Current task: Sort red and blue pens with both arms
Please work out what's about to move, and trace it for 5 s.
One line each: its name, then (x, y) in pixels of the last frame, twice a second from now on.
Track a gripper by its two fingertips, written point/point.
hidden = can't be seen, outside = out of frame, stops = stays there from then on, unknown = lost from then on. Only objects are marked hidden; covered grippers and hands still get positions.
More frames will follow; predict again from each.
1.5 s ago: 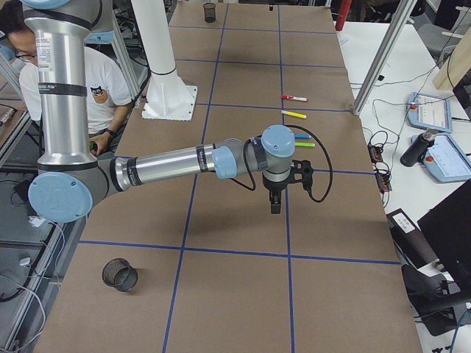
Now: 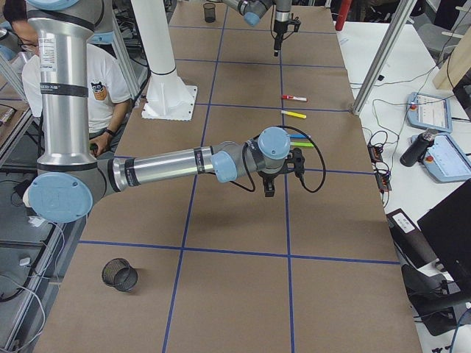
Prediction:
red and white pen: (294, 98) (294, 98) (294, 98) (294, 98) (294, 98) (294, 98) (294, 85) (294, 69) (293, 53) (287, 39) (281, 24)
robot's left gripper: (277, 51)/(274, 56) (283, 77)/(280, 84) (288, 88)/(285, 97) (288, 93)/(285, 100) (286, 97)/(284, 102) (285, 99)/(283, 102) (286, 98)/(285, 100) (286, 81)/(286, 82) (282, 56)/(281, 57) (275, 35)/(275, 36) (271, 25)/(271, 26)
robot's right gripper: (265, 167)/(268, 191) (264, 167)/(267, 190) (262, 167)/(265, 190) (259, 168)/(262, 190) (258, 168)/(261, 190) (257, 168)/(261, 191) (258, 167)/(262, 189) (268, 159)/(271, 180) (276, 142)/(277, 160) (280, 130)/(280, 146) (283, 124)/(284, 138)

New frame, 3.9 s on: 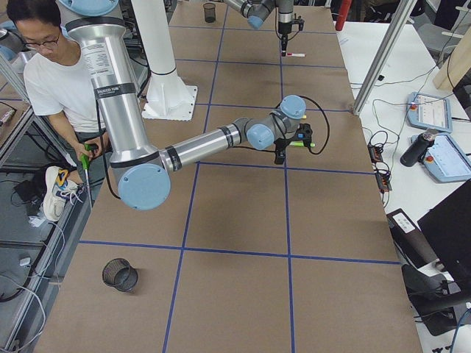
red and white pen: (294, 55) (288, 41) (282, 26) (276, 12) (270, 8) (265, 5) (258, 3) (250, 3) (243, 2) (236, 1) hidden
blue pen: (297, 136) (297, 136) (297, 136) (297, 136) (297, 136) (297, 136) (297, 136) (299, 134) (301, 129) (304, 125) (302, 123)
robot's left gripper: (282, 59)/(282, 60) (275, 36)/(276, 37) (272, 26)/(272, 27) (266, 19)/(265, 20) (261, 16)/(261, 17) (255, 13)/(255, 14) (247, 10)/(247, 11) (239, 10)/(239, 11) (232, 8)/(232, 9) (224, 5)/(224, 6) outside
robot's right gripper: (275, 144)/(276, 163) (279, 131)/(279, 147) (283, 124)/(283, 138) (286, 124)/(285, 135) (286, 129)/(284, 138) (285, 131)/(285, 139) (285, 132)/(285, 138) (285, 134)/(284, 136) (289, 127)/(289, 130) (291, 123)/(290, 125) (287, 120)/(287, 123)

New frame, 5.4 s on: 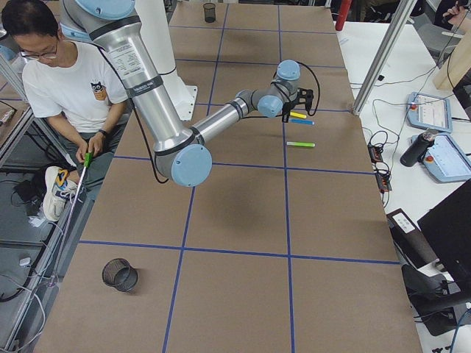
blue pen: (300, 121) (297, 128) (293, 134) (287, 140) (285, 141) (284, 141) (283, 145) (281, 161) (278, 179) (268, 203) (257, 228)
robot's left gripper: outside outside outside outside outside (197, 0)/(198, 1) outside/(207, 2) outside/(220, 3) outside outside (269, 2)/(270, 5)
robot's right gripper: (286, 119)/(286, 122) (283, 120)/(283, 123) (276, 130)/(275, 133) (272, 135)/(270, 138) (270, 135)/(269, 139) (270, 136)/(268, 139) (270, 134)/(269, 138) (270, 147)/(268, 151) (264, 172)/(263, 175) (262, 203)/(261, 207) (243, 226)/(242, 230)

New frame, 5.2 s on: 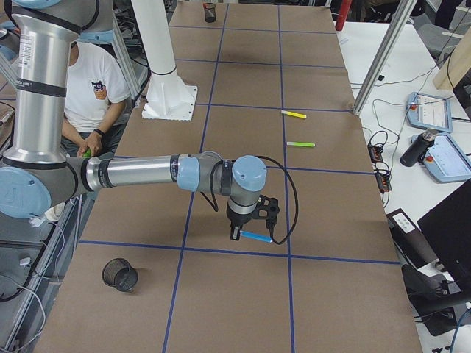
blue pen: (253, 236) (207, 246) (165, 256) hidden hidden hidden hidden (119, 274) stops
robot's left gripper: (271, 4)/(273, 6) (276, 8)/(277, 10) (277, 11)/(278, 13) (278, 11)/(278, 13) (279, 10)/(279, 12) (279, 9)/(279, 11) (279, 8)/(279, 10) (279, 8)/(279, 10) (276, 9)/(277, 11) (270, 10)/(271, 12) (272, 8)/(273, 12)
robot's right gripper: (231, 231)/(231, 236) (185, 247)/(183, 251) (144, 246)/(143, 251) (113, 245)/(111, 250) (98, 250)/(96, 255) (87, 253)/(85, 258) (92, 252)/(85, 266) (127, 244)/(116, 273) (185, 241)/(181, 270) (227, 237)/(227, 265) (257, 218)/(259, 244)

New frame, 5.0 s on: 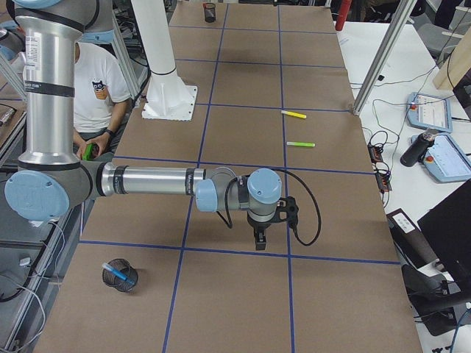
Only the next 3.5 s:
robot's right gripper: (258, 217)/(260, 243) (271, 197)/(274, 220) (274, 187)/(278, 210) (275, 190)/(278, 212) (277, 187)/(280, 209) stops

